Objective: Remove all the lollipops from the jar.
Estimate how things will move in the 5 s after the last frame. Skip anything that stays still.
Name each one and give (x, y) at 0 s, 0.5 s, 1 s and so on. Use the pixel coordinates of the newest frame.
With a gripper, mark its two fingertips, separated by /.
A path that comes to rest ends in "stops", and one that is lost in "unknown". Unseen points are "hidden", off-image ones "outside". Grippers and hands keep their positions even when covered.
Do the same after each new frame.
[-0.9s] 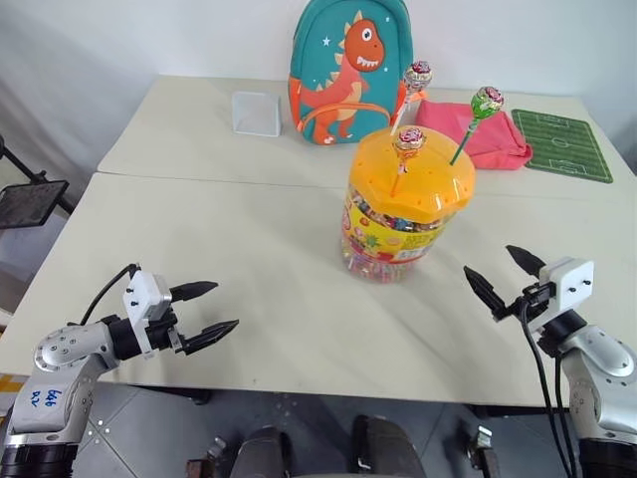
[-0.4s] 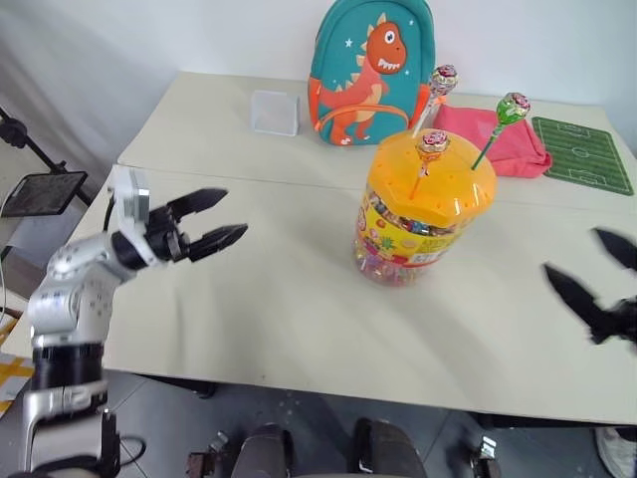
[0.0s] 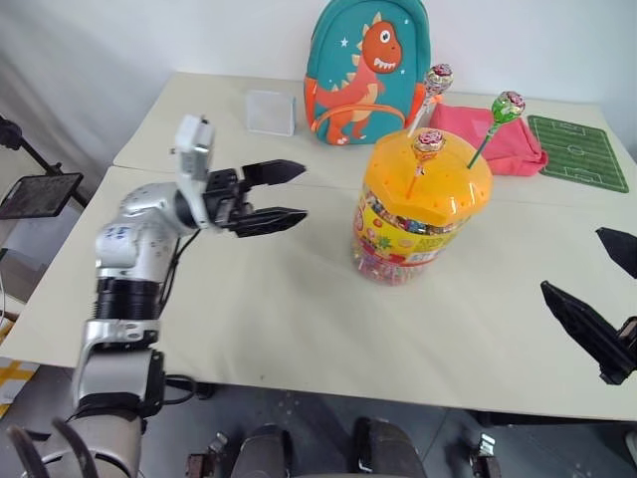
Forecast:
orange lollipop: (424, 156) (421, 155) (426, 157) (425, 161) (425, 159) (420, 151) (337, 43) (213, 258) (209, 249) (211, 236) hidden
pink and white lollipop: (432, 92) (426, 90) (427, 90) (431, 91) (432, 92) (420, 93) (410, 94) (429, 96) (409, 96) (422, 96) (416, 92)
green lollipop: (500, 121) (495, 119) (498, 121) (499, 121) (498, 119) (492, 122) (479, 118) (497, 122) (475, 121) (490, 122) (484, 119)
left gripper: (307, 168)/(308, 213) (411, 161)/(411, 206) (430, 176)/(430, 183) (414, 162)/(412, 188) (422, 167)/(431, 195) (431, 172)/(432, 179) (355, 75)/(358, 80) (218, 265)/(220, 269) (177, 281)/(191, 297) (298, 140)/(302, 183) (409, 102)/(419, 140)
right gripper: (541, 283)/(596, 230) (546, 287)/(605, 235) (547, 295)/(606, 245) (546, 299)/(604, 249) (571, 315)/(632, 262) (596, 317)/(635, 267) (566, 290)/(616, 219) (493, 346)/(507, 277) (507, 345)/(524, 283) (577, 255)/(622, 210) (586, 249)/(635, 212)

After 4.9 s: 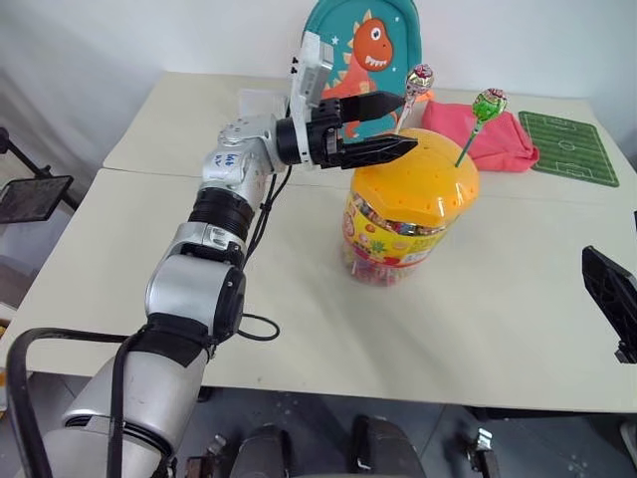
pink and white lollipop: (414, 93) (422, 91) (341, 101) (240, 203) (204, 275) (196, 281) (196, 280) (199, 279) (198, 280) hidden hidden
green lollipop: (482, 118) (491, 120) (486, 120) (487, 121) (489, 121) (487, 121) (492, 121) (499, 111) (504, 101) (593, 294) (583, 307)
left gripper: (406, 100)/(418, 142) (420, 112)/(424, 130) (340, 129)/(342, 135) (237, 221)/(239, 226) (197, 276)/(211, 288) (230, 213)/(242, 248) (273, 180)/(281, 229) (285, 180)/(295, 231) (302, 191)/(306, 248) (332, 241)/(324, 306) (316, 259)/(312, 315)
right gripper: (585, 248)/(635, 211) (589, 252)/(635, 215) (548, 261)/(590, 208) (497, 311)/(516, 242) (479, 323)/(488, 257) (480, 230)/(507, 190) (469, 172)/(499, 147) (464, 155)/(480, 141) (527, 165)/(532, 161) (602, 265)/(606, 262) (586, 306)/(609, 289)

